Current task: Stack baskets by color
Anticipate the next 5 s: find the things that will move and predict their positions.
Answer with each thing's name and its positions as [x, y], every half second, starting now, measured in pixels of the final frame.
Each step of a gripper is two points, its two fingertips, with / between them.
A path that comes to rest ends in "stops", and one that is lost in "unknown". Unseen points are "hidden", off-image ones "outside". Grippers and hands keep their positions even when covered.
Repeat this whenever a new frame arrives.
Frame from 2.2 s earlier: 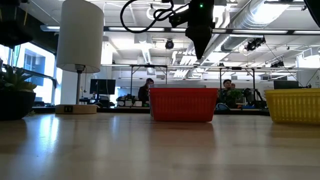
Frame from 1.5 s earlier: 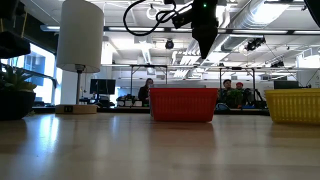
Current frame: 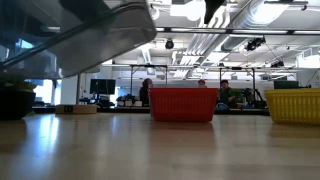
clear plastic bin: [67, 34] [116, 41] [122, 53] [113, 54] [98, 49] [83, 47] [70, 57] [75, 57] [105, 43] [132, 32] [140, 37]
robot's left gripper: [107, 36]/[107, 36] [134, 38]/[134, 38] [129, 48]/[129, 48] [124, 50]/[124, 50] [111, 51]/[111, 51] [105, 49]/[105, 49] [93, 55]/[93, 55] [96, 59]/[96, 59] [109, 57]/[109, 57] [132, 47]/[132, 47] [136, 49]/[136, 49]
robot's right gripper: [206, 25]/[207, 23] [202, 28]/[205, 26] [184, 21]/[188, 23] [172, 10]/[175, 15] outside/[167, 5] outside [142, 2]/[141, 9] outside outside outside [162, 33]/[155, 38]

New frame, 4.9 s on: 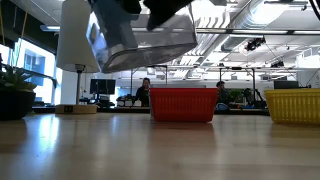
clear plastic bin: [140, 36] [142, 39] [157, 44] [168, 44] [183, 37] [198, 32] [193, 42] [187, 54] [179, 69] [178, 77] [178, 79]
robot's left gripper: [135, 48]/[135, 48] [136, 49]/[136, 49] [135, 52]/[136, 48] [134, 38]/[134, 33] [120, 24]/[120, 20] [102, 21]/[101, 16] [93, 19]/[92, 13] stops
robot's right gripper: [156, 21]/[149, 27] [161, 46]/[160, 46] [164, 48]/[164, 48] [171, 51]/[171, 51] [182, 45]/[182, 45] [196, 46]/[196, 46] [192, 51]/[192, 51] [182, 60]/[182, 60] [174, 72]/[174, 72] [173, 81]/[173, 81] [174, 82]/[174, 82]

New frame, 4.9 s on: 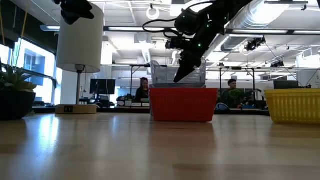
clear plastic bin: [178, 78] [178, 87] [178, 94] stops
robot's left gripper: [93, 17]/[92, 11] [93, 17]/[92, 11] [98, 7]/outside [99, 28]/[96, 21] [84, 40]/[80, 33] [77, 41]/[72, 35] [78, 52]/[73, 48] [79, 50]/[73, 47] stops
robot's right gripper: [174, 82]/[174, 82] [174, 81]/[174, 80] [182, 49]/[181, 52] [206, 28]/[205, 32] [231, 25]/[229, 31] [243, 41]/[240, 47] [245, 59]/[243, 64] [245, 51]/[242, 56] [243, 48]/[243, 53] [244, 55]/[243, 58] [244, 55]/[243, 58]

